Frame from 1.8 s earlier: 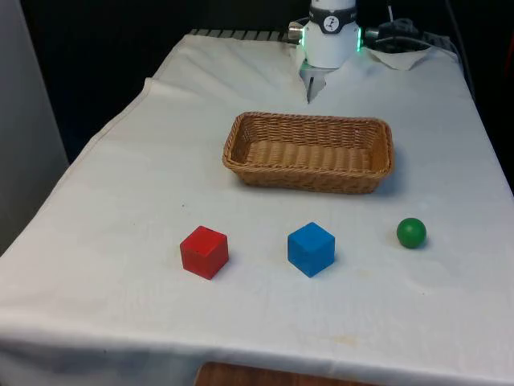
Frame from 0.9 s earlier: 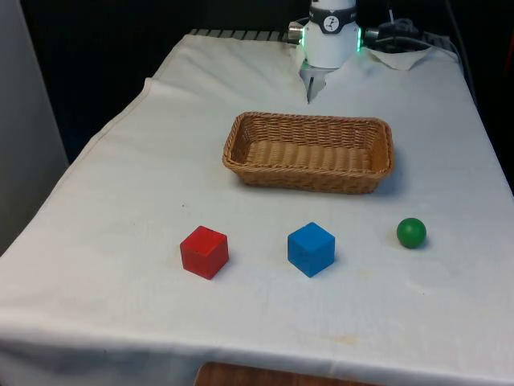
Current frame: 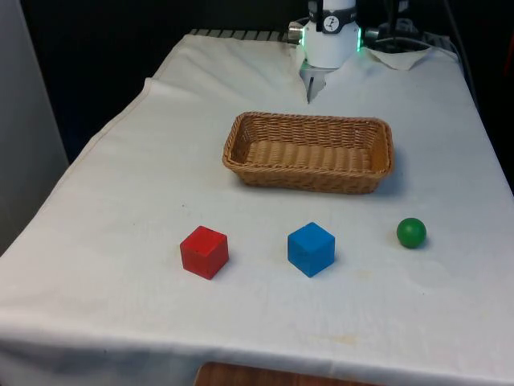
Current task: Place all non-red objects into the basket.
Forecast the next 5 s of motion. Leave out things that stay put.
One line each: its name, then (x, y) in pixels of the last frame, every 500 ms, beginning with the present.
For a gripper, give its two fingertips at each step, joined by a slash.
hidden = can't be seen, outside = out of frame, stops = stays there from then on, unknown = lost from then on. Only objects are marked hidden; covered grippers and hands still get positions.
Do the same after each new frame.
black two-finger gripper: (319, 31)/(392, 35) (316, 60)/(388, 63) (315, 91)/(386, 96) (314, 121)/(384, 130) (309, 146)/(376, 158) (302, 168)/(365, 184) (295, 193)/(356, 212) (292, 213)/(351, 235) (292, 228)/(347, 252) (289, 239)/(342, 265) (293, 246)/(332, 268)

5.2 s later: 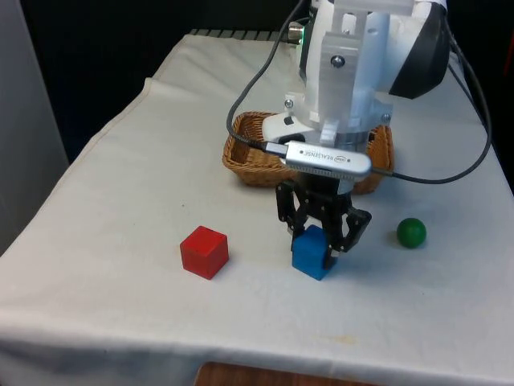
blue cube: (315, 253) (308, 237) (297, 209) (291, 174) (291, 135) (291, 111) (293, 99) (297, 89) (296, 89) (293, 95) (290, 102)
black two-finger gripper: (296, 249)/(326, 268) (289, 234)/(319, 253) (278, 206)/(308, 224) (271, 172)/(303, 189) (270, 134)/(306, 150) (270, 111)/(308, 125) (272, 101)/(311, 112) (275, 92)/(314, 101) (276, 92)/(312, 100) (274, 99)/(308, 106) (272, 105)/(304, 111)

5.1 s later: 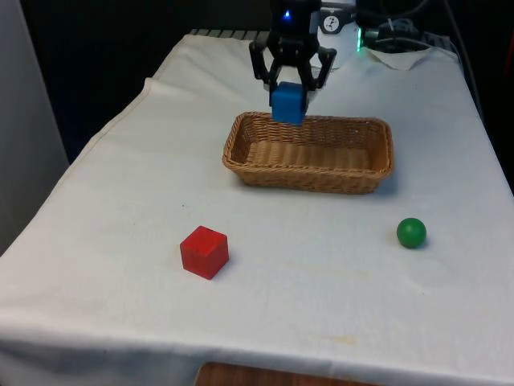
blue cube: (289, 103) (288, 116) (285, 132) (284, 147) stops
black two-finger gripper: (271, 106)/(304, 113) (271, 118)/(302, 125) (268, 133)/(298, 141) (265, 137)/(300, 145) (259, 132)/(307, 142) (266, 116)/(318, 124) (275, 103)/(331, 109) (299, 103)/(358, 107) (327, 107)/(390, 109) (357, 117)/(423, 118) (386, 129)/(455, 128)

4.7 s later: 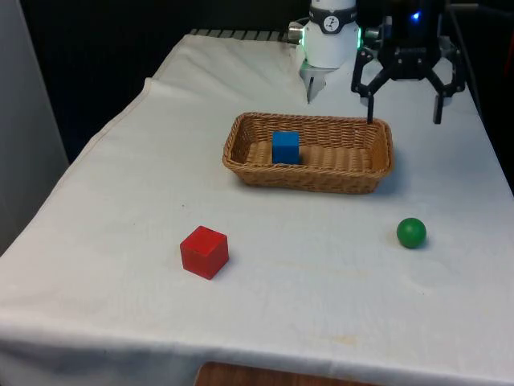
green ball: (411, 232) (411, 232) (411, 232) (411, 232) (411, 232) (411, 232) (411, 232) (405, 232) (404, 199) (391, 174) (378, 148)
black two-finger gripper: (369, 123)/(437, 123) (398, 133)/(467, 131) (391, 160)/(459, 161) (384, 188)/(451, 190) (384, 208)/(450, 210) (379, 225)/(443, 227) (378, 240)/(431, 242) (388, 245)/(422, 245) (385, 212)/(422, 213) (373, 187)/(408, 187) (361, 161)/(395, 161)

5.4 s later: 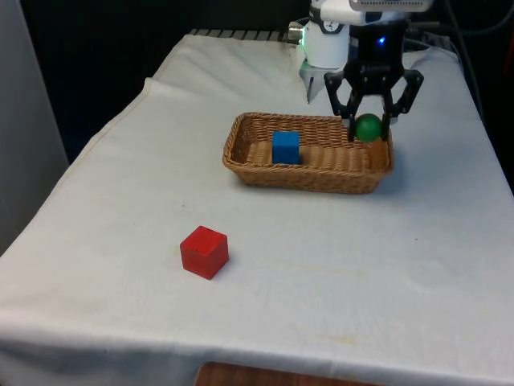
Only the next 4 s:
green ball: (368, 128) (358, 115) (350, 118) (345, 132) (346, 153) (348, 163) (349, 164) stops
black two-finger gripper: (351, 141)/(384, 140) (342, 128)/(374, 127) (334, 131)/(365, 129) (330, 144)/(359, 143) (325, 152)/(365, 150) (315, 147)/(367, 145) (304, 133)/(360, 131) (292, 113)/(348, 112) (283, 96)/(341, 96)

